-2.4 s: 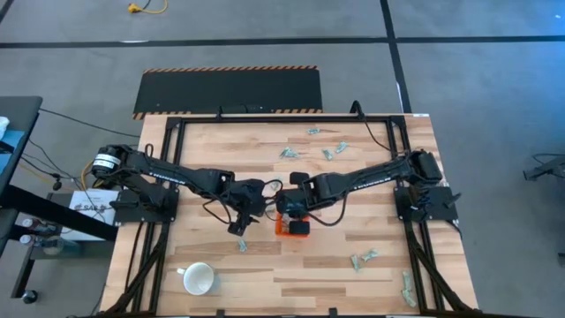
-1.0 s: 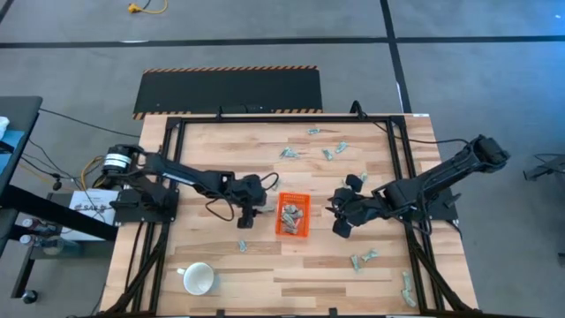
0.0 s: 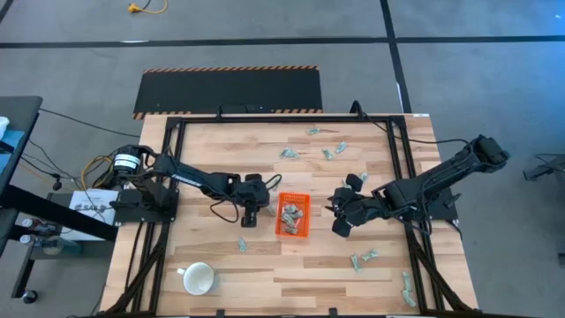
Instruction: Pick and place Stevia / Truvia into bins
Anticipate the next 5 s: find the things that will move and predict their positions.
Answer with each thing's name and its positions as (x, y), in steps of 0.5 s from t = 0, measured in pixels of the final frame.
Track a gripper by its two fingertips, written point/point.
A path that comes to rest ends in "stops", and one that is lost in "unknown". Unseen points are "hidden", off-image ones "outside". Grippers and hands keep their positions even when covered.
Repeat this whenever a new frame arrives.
green-white sweetener packet: (271, 211) (271, 211) (271, 211) hidden hidden hidden hidden (272, 185) (283, 199) (292, 210) (292, 211)
robot's left gripper: (265, 206)/(265, 206) (264, 204)/(263, 205) (271, 201)/(267, 211) (268, 208)/(265, 218) (266, 209)/(269, 218) (269, 205)/(273, 214) (269, 205)/(270, 212) (263, 203)/(263, 203) (284, 208)/(284, 208) (290, 212)/(290, 212) (290, 209)/(289, 215)
robot's right gripper: (325, 207)/(327, 200) (326, 207)/(328, 200) (326, 207)/(328, 200) (326, 207)/(328, 200) (326, 207)/(328, 200) (326, 207)/(328, 200) (327, 207)/(329, 200) (327, 207)/(329, 200) (332, 210)/(335, 204) (345, 225)/(348, 219) (356, 241)/(358, 235)

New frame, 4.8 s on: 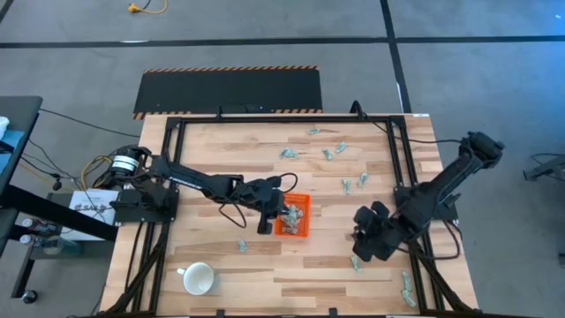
robot's left gripper: (290, 211)/(289, 214) (287, 203)/(285, 212) (281, 202)/(279, 211) (278, 202)/(276, 211) (277, 203)/(275, 212) (268, 203)/(266, 212) (248, 218)/(245, 227) (242, 236)/(236, 243) (245, 237)/(239, 243) stops
robot's right gripper: (352, 235)/(354, 229) (365, 253)/(367, 247) (372, 259)/(375, 252) (370, 256)/(371, 249) (369, 256)/(370, 249) (364, 251)/(364, 250) (332, 227)/(332, 227) (301, 210)/(301, 209) (300, 210)/(301, 204) stops

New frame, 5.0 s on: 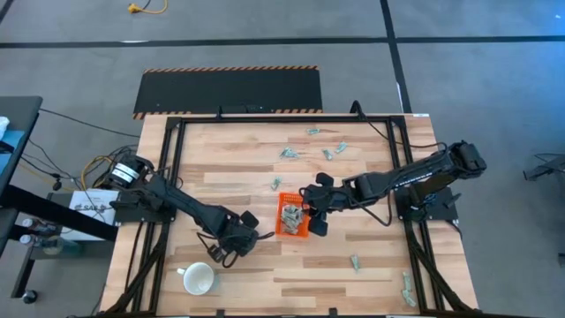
robot's left gripper: (243, 240)/(238, 245) (242, 241)/(242, 242) (262, 217)/(262, 218) (297, 207)/(296, 207) (297, 206)/(297, 207) (295, 206)/(295, 208) (291, 199)/(287, 207) (278, 181)/(276, 190) (268, 180)/(267, 188) (260, 179)/(259, 187) (260, 177)/(259, 185)
robot's right gripper: (302, 211)/(303, 204) (311, 212)/(312, 206) (341, 220)/(343, 215) (355, 236)/(358, 231) (355, 242)/(358, 238) (355, 243)/(358, 238) (355, 242)/(358, 237) (362, 238)/(365, 234) (363, 244)/(366, 239) (356, 261)/(361, 256) (351, 266)/(357, 260)

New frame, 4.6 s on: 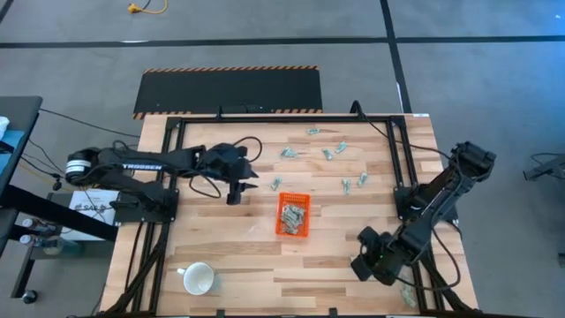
green-white sweetener packet: (356, 263) hidden hidden hidden (294, 216) stops
robot's right gripper: (356, 263)/(362, 257) (351, 267)/(357, 262) (357, 263)/(360, 260) (357, 251)/(358, 250) (311, 221)/(312, 220) (300, 223)/(300, 218) (337, 191)/(340, 186) (347, 187)/(351, 184) (342, 188)/(350, 184) (340, 188)/(346, 185) (332, 182)/(332, 182)

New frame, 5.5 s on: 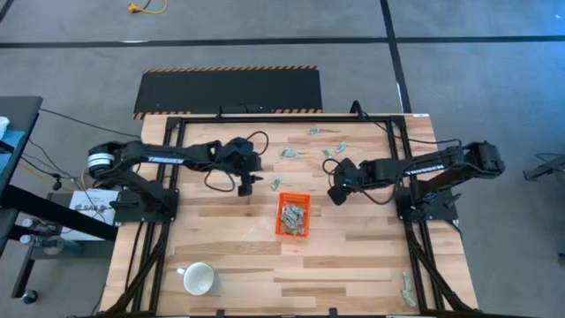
green-white sweetener packet: hidden hidden hidden hidden (311, 190) (301, 201) (299, 209) stops
robot's left gripper: (264, 171)/(264, 178) (270, 171)/(269, 178) (269, 171)/(269, 178) (268, 171)/(268, 178) (270, 170)/(270, 177) (272, 175)/(272, 181) (275, 180)/(275, 188) (274, 178)/(275, 188) (275, 181)/(276, 191) (277, 184)/(277, 185) (273, 174)/(273, 174)
robot's right gripper: (339, 185)/(342, 182) (340, 188)/(347, 182) (340, 188)/(343, 186) (335, 187)/(335, 187) (311, 194)/(311, 194) (303, 203)/(304, 200) (304, 205)/(305, 200) (304, 205)/(305, 200) (305, 205)/(306, 200) (307, 202)/(308, 197) (319, 187)/(321, 184)

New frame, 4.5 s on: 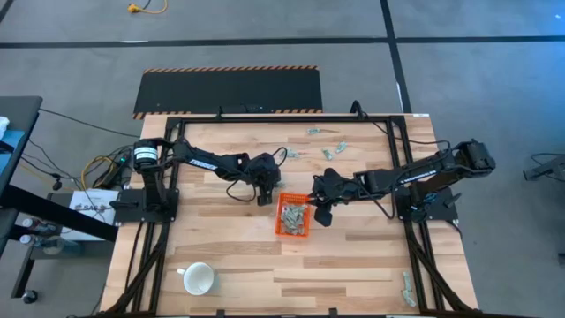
green-white sweetener packet: (277, 185) (276, 173) (283, 192) (289, 202) (291, 206) stops
green-white sweetener packet: hidden hidden hidden hidden hidden hidden hidden hidden hidden (313, 178) (299, 196)
robot's left gripper: (277, 184)/(277, 185) (273, 174)/(273, 174) (282, 191)/(282, 191) (286, 202)/(286, 203) (286, 202)/(285, 206) (283, 190)/(281, 199) (280, 188)/(278, 197) (276, 188)/(274, 197) (273, 182)/(272, 191) (266, 172)/(267, 180) (276, 150)/(278, 159)
robot's right gripper: (307, 202)/(308, 197) (319, 187)/(321, 184) (337, 176)/(339, 173) (360, 178)/(364, 177) (364, 180)/(368, 179) (359, 179)/(371, 180) (357, 177)/(369, 179) (356, 179)/(366, 180) (356, 179)/(357, 179) (321, 176)/(322, 176) (300, 197)/(301, 194)

